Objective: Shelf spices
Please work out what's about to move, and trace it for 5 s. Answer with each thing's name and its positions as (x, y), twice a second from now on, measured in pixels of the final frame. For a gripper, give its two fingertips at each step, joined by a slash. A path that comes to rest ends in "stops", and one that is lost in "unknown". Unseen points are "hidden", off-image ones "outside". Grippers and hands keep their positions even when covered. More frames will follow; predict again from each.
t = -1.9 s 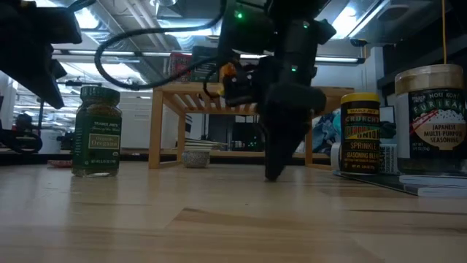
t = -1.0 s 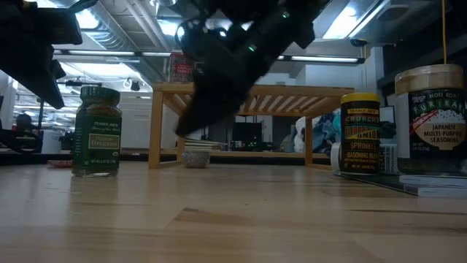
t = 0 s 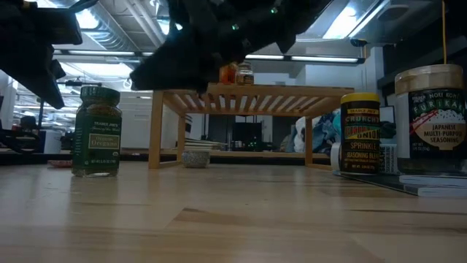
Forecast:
green oregano jar: (97, 132) (97, 132) (97, 132) (97, 132) (97, 132) (97, 132) (97, 132) (97, 131) (96, 131) (90, 130) (85, 129)
robot's right gripper: (135, 82)/(140, 89) (127, 91)/(142, 110) (118, 90)/(130, 111) (114, 82)/(127, 102) (103, 85)/(118, 105) (97, 97)/(113, 113) (87, 99)/(102, 116) (90, 109)/(106, 127) (92, 115)/(107, 130) (95, 118)/(105, 129) (90, 121)/(102, 129)

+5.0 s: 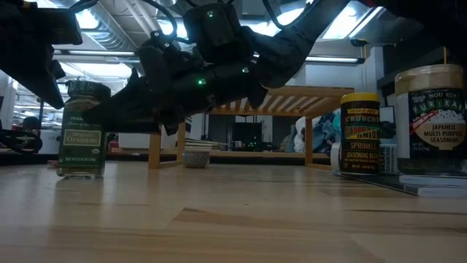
green oregano jar: (85, 129) (80, 129) (93, 129) (96, 123) (108, 100) (136, 69) (167, 38) (204, 21) (247, 2) (263, 7) (269, 37)
robot's right gripper: (90, 121)/(102, 129) (85, 123)/(99, 130) (99, 119)/(111, 125) (103, 113)/(114, 118) (112, 91)/(122, 98) (134, 58)/(142, 66) (170, 29)/(175, 37) (203, 7)/(208, 14) outside outside/(266, 2) (270, 32)/(274, 37)

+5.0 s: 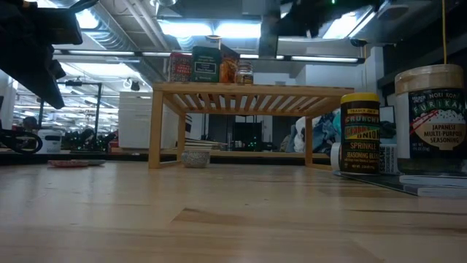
green oregano jar: (269, 36) (262, 59) (258, 67) (253, 74) (250, 80) stops
robot's right gripper: (270, 29)/(274, 34) (263, 55)/(268, 59) (258, 68)/(262, 72) (258, 68)/(263, 73) (259, 72)/(265, 76) (259, 70)/(264, 75) (256, 60)/(260, 66) (257, 63)/(262, 70) (257, 65)/(263, 73) (260, 71)/(265, 78) (263, 54)/(268, 60)

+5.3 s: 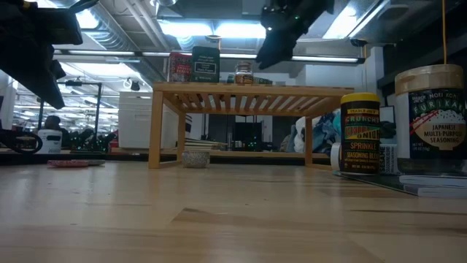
green oregano jar: (250, 80) (250, 80) (249, 80) (248, 80) (247, 80) (251, 80) (245, 70) (232, 60) (227, 63) (227, 42) (247, 21)
robot's right gripper: (256, 61)/(260, 68) (260, 72)/(263, 78) (257, 82)/(260, 88) (255, 86)/(256, 91) (254, 86)/(256, 91) (260, 86)/(261, 91) (249, 73)/(252, 77) (234, 64)/(238, 69) (226, 62)/(229, 68) (225, 51)/(228, 57) (252, 17)/(254, 24)

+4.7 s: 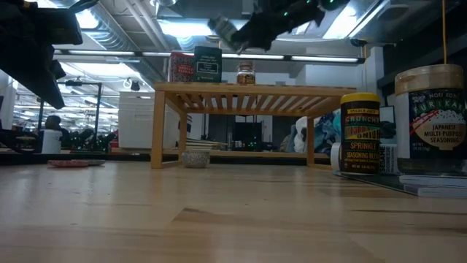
green oregano jar: (228, 34) (260, 13) (265, 29) (270, 51) (270, 64) (269, 65) (269, 64) stops
robot's left gripper: (65, 106)/(65, 106) (65, 106)/(65, 106) (65, 106)/(65, 106) (65, 106)/(65, 106) (65, 106)/(65, 106) (65, 106)/(65, 106) (65, 106)/(65, 106) (99, 79)/(99, 79) (157, 6)/(157, 6) (192, 2)/(192, 2) (231, 32)/(231, 32)
robot's right gripper: (232, 38)/(234, 45) (263, 18)/(264, 25) (264, 36)/(267, 42) (272, 56)/(275, 63) (268, 73)/(271, 79) (268, 72)/(271, 78) (267, 71)/(270, 78) (267, 68)/(270, 75) stops

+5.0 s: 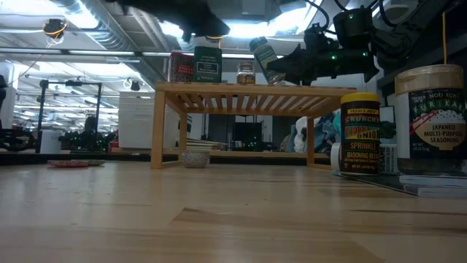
green oregano jar: (267, 61) (267, 60) (267, 59) (267, 59) (268, 50) (269, 41) (274, 42) (276, 51) (274, 62) (277, 66) (274, 66)
robot's left gripper: (231, 32)/(231, 32) (238, 37)/(238, 37) (242, 52)/(242, 52) (241, 51)/(242, 49) (248, 41)/(252, 36) (253, 32)/(257, 27) (270, 31)/(273, 24) (274, 39)/(278, 33) (270, 51)/(274, 46) (271, 51)/(275, 47) (263, 45)/(267, 43)
robot's right gripper: (267, 66)/(269, 73) (267, 66)/(269, 73) (267, 66)/(269, 73) (267, 66)/(269, 73) (267, 58)/(268, 66) (268, 46)/(268, 54) (268, 47)/(268, 56) (267, 57)/(267, 65) (267, 73)/(269, 80) (268, 79)/(270, 87) (268, 76)/(270, 84)

